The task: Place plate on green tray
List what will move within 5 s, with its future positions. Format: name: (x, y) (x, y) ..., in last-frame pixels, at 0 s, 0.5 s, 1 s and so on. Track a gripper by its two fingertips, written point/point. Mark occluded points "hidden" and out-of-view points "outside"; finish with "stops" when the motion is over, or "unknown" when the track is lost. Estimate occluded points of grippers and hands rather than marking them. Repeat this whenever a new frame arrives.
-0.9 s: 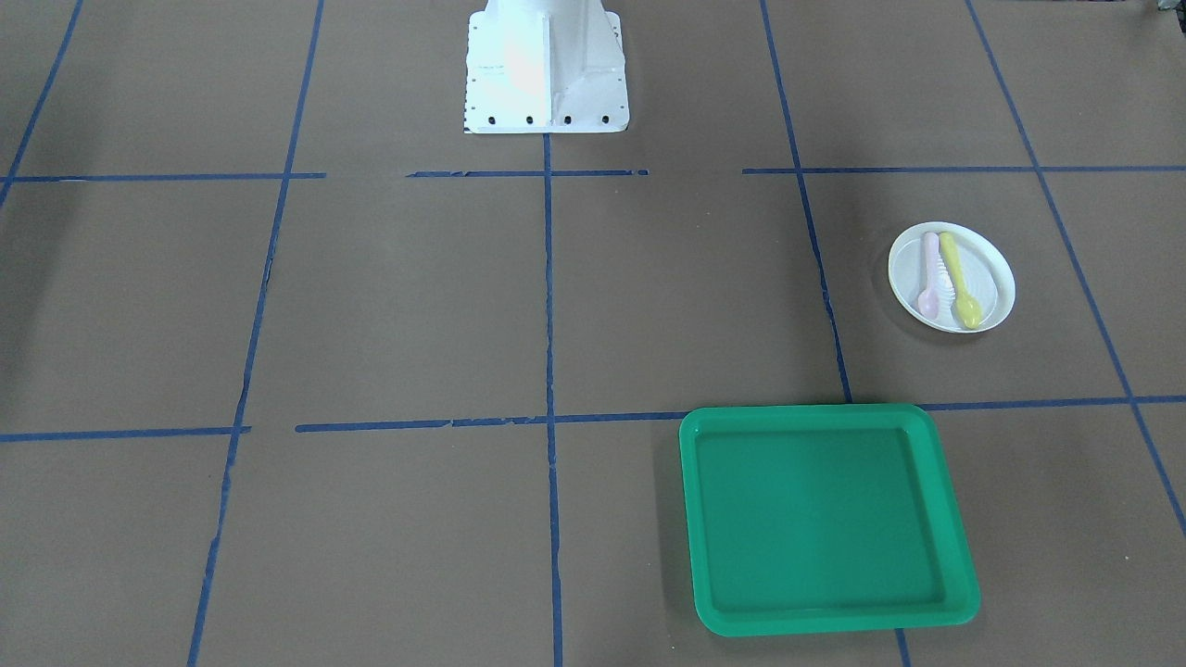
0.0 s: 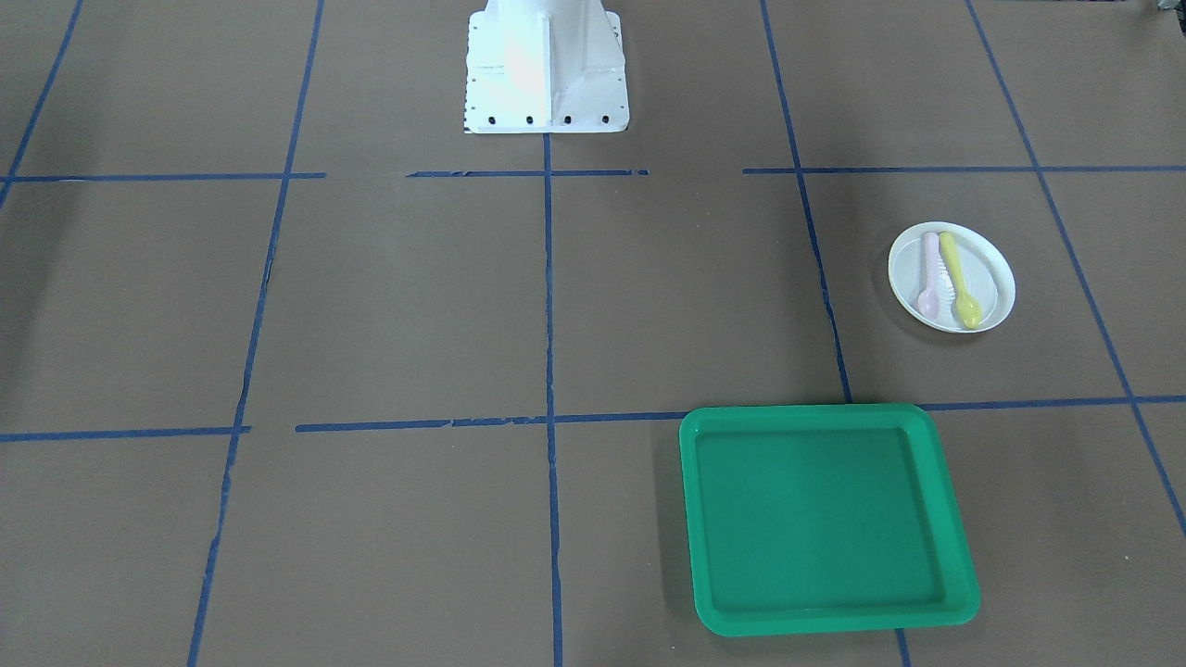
white plate: (951, 278) (951, 278) (951, 278) (951, 278) (951, 278) (951, 278) (948, 281) (934, 301) (881, 382) (866, 476) (856, 539)
yellow spoon: (960, 282) (960, 282) (960, 282) (960, 282) (960, 282) (960, 282) (958, 284) (944, 304) (884, 383) (867, 476) (856, 540)
pink spoon: (928, 276) (928, 276) (928, 276) (928, 276) (928, 276) (928, 276) (926, 281) (911, 307) (857, 394) (844, 491) (836, 556)
robot's left gripper: outside outside/(1151, 249) (1114, 260)/(1064, 262) (1068, 277)/(1019, 279) (1045, 280)/(999, 282) (1028, 281)/(988, 283) (1007, 283)/(996, 283) (977, 277)/(975, 277) (930, 334)/(929, 334) (927, 465)/(926, 466) (883, 487)/(882, 488)

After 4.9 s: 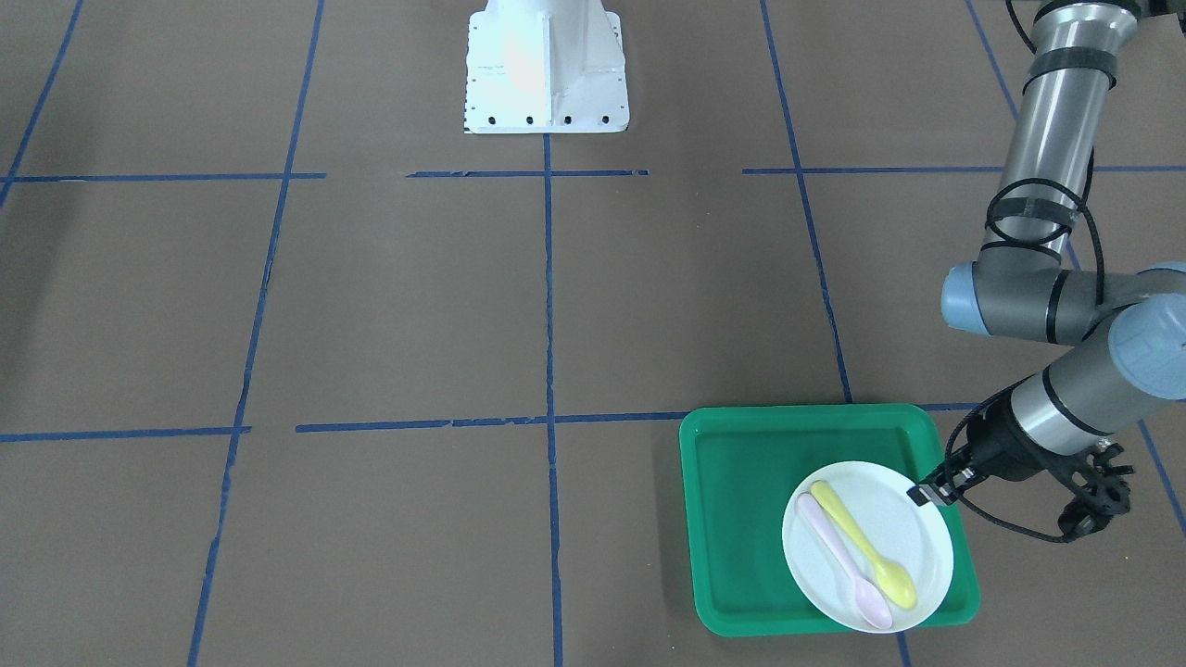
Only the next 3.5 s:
white plate: (867, 547) (828, 521) (821, 517) stops
yellow spoon: (867, 547) (828, 522) (822, 518) stops
pink spoon: (847, 563) (808, 537) stops
robot's left gripper: (902, 494)/(900, 495) (873, 476)/(871, 477) (904, 453)/(883, 469) (1030, 412)/(998, 420) outside/(1182, 373) outside outside outside

